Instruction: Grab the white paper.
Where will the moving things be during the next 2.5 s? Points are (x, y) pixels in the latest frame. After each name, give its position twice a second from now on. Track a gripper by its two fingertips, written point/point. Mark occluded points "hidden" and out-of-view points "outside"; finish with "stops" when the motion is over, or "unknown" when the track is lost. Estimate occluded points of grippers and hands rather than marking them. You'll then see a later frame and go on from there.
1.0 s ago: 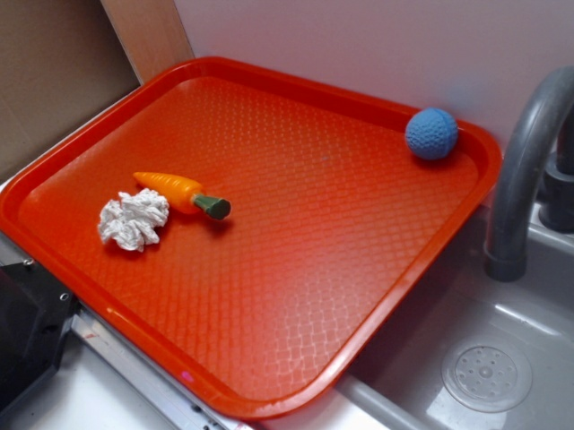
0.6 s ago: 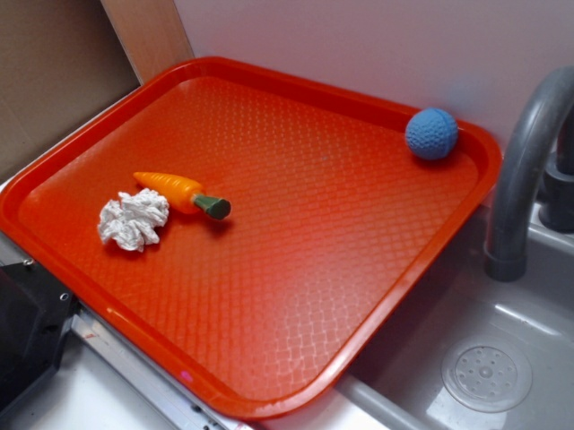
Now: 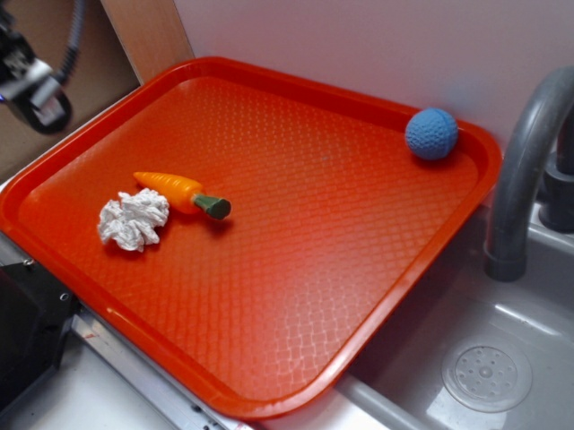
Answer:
crumpled white paper: (134, 219) (134, 219) (134, 219) (134, 221) (130, 218) (120, 197)
black robot gripper: (57, 128)/(2, 91) (122, 197)/(65, 152) (148, 232)/(94, 187) (156, 242)/(114, 204) (152, 242)/(116, 205) (140, 221)/(104, 186)

